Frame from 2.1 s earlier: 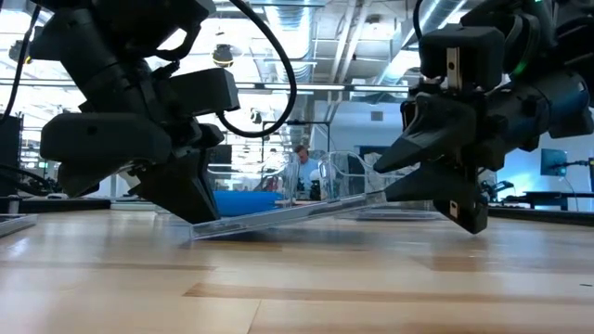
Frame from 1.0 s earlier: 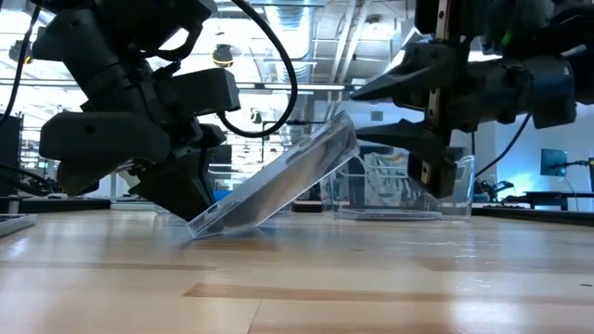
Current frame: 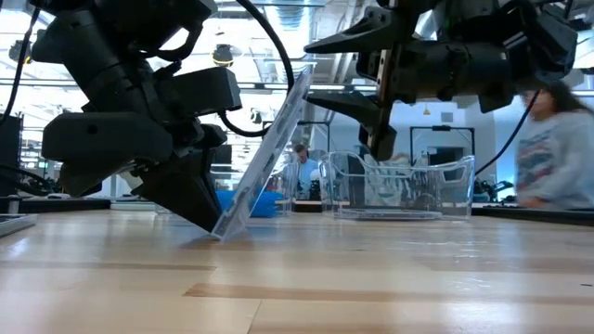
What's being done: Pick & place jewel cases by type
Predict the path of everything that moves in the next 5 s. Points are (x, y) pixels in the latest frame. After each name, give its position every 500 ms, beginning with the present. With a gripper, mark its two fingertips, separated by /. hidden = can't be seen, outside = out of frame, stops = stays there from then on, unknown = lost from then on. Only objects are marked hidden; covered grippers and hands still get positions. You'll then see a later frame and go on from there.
clear jewel case: (264, 154) (264, 154) (260, 155) (262, 156) (265, 158) (264, 157) (264, 155) (273, 157) stops
robot's left gripper: (219, 258)/(219, 258) (218, 257)/(218, 257) (225, 250)/(225, 250) (231, 240)/(231, 240) (233, 244)/(233, 244) (236, 242)/(236, 242) (243, 238)/(243, 238) (251, 235)/(251, 235) (246, 239)/(246, 239) (237, 246)/(237, 246) (232, 250)/(232, 250)
robot's right gripper: (305, 68)/(304, 111) (305, 63)/(304, 107) (304, 54)/(301, 98) (305, 56)/(302, 102) (303, 74)/(303, 115) (301, 84)/(302, 120) (299, 83)/(302, 123) (300, 109)/(309, 149) (300, 97)/(306, 140) (300, 87)/(305, 132) (300, 79)/(303, 125)

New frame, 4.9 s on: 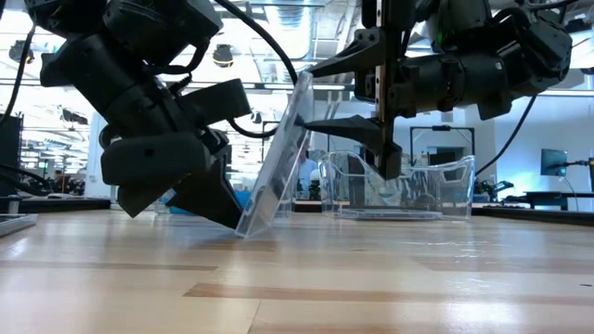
clear jewel case: (276, 155) (285, 157) (293, 164) (299, 170) (303, 186) (310, 191) (317, 187) (324, 180) (342, 156) (357, 105) (388, 68)
robot's left gripper: (233, 249)/(233, 249) (228, 255)/(228, 255) (224, 258)/(224, 258) (217, 260)/(217, 260) (217, 257)/(217, 257) (217, 257)/(217, 257) (219, 254)/(219, 254) stops
robot's right gripper: (300, 80)/(303, 125) (299, 87)/(305, 133) (302, 106)/(309, 146) (308, 115)/(312, 140) (324, 146)/(330, 169) (344, 186)/(350, 199) (349, 188)/(354, 199) (351, 173)/(356, 183) (359, 129)/(361, 133) (366, 75)/(367, 78) (398, 34)/(400, 36)

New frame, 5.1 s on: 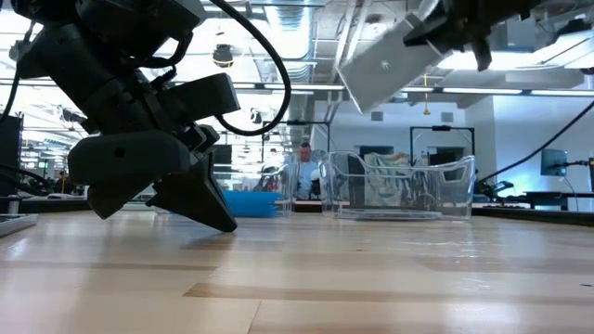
clear jewel case: (394, 61) (404, 92) (406, 110) (394, 134) (380, 159) (374, 167) (373, 167) (373, 167) (375, 169) stops
robot's right gripper: (403, 41)/(404, 43) (411, 78)/(413, 80) (411, 87)/(413, 89) (397, 114)/(400, 116) (380, 138)/(383, 140) (374, 143)/(377, 145) (374, 143)/(377, 146) (375, 145)/(378, 148) (375, 145)/(379, 148) (376, 147)/(381, 151) (371, 143)/(387, 156)

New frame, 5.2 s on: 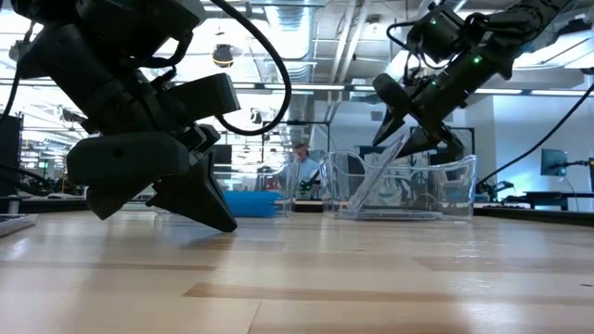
clear jewel case: (377, 173) (378, 175) (380, 181) (381, 186) (384, 198) (387, 209) stops
clear jewel case with black spine: (4, 225) (4, 225) (4, 225) (4, 225) (4, 225) (4, 225) (4, 225) (4, 225) (4, 225) (7, 225) (25, 227)
robot's left gripper: (222, 251)/(222, 251) (222, 251)/(222, 251) (222, 251)/(222, 251) (222, 251)/(222, 251) (223, 251)/(223, 251) (224, 248)/(224, 248) (152, 171)/(152, 171) outside outside outside outside
robot's right gripper: (372, 145)/(388, 156) (379, 147)/(393, 155) (386, 153)/(400, 159) (393, 157)/(406, 162) (395, 156)/(408, 159) (368, 97)/(379, 102) (350, 48)/(357, 58) (307, 61)/(313, 71) (306, 48)/(312, 61) (304, 52)/(310, 65) (303, 53)/(308, 68)

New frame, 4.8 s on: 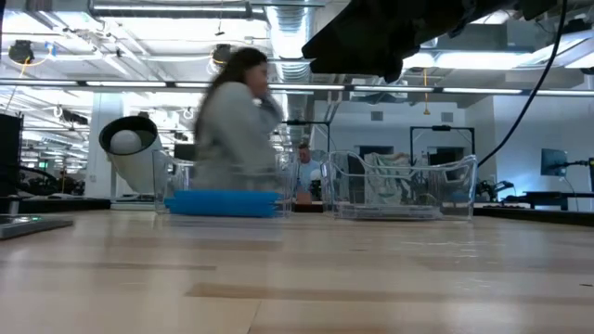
clear jewel case with black spine: (13, 225) (42, 228) (83, 230) (156, 233) (250, 236) (345, 239) (364, 239) (369, 240) (380, 243) (385, 244) (385, 244)
robot's left gripper: outside outside (10, 247)/(10, 247) (51, 249)/(51, 249) (173, 237)/(173, 237) (213, 250)/(213, 250) (221, 241)/(221, 241) (277, 215)/(277, 215) (289, 260)/(289, 260) (268, 293)/(268, 293) (258, 271)/(258, 271)
robot's right gripper: (304, 54)/(310, 67) (315, 81)/(321, 95) (352, 119)/(357, 136) (405, 151)/(404, 167) (405, 154)/(412, 174) (433, 197)/(446, 214) (422, 202)/(440, 236) (423, 206)/(441, 239) (421, 202)/(437, 236) (429, 207)/(445, 240) (440, 219)/(456, 250)

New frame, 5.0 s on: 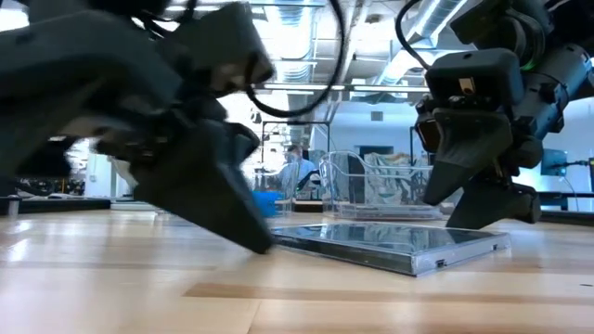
clear jewel case with black spine: (385, 244) (385, 244) (387, 245) (388, 245) (389, 245) (388, 241) (382, 224) (377, 207) (371, 187) (364, 166) (358, 167)
robot's left gripper: (258, 271)/(258, 271) (257, 234)/(257, 234) (260, 234)/(260, 234) (294, 281)/(294, 281) (289, 288)/(289, 288) (287, 291)/(287, 291) (279, 296)/(279, 296) (272, 299)/(272, 299) (274, 295)/(274, 295) (275, 289)/(275, 289) (277, 285)/(277, 285)
robot's right gripper: (440, 219)/(456, 250) (448, 225)/(464, 255) (501, 236)/(517, 270) (549, 244)/(563, 282) (536, 248)/(543, 276) (495, 245)/(500, 264) (460, 222)/(465, 244) (455, 173)/(458, 203) (450, 103)/(449, 138) (434, 28)/(426, 83) (420, 32)/(412, 105)

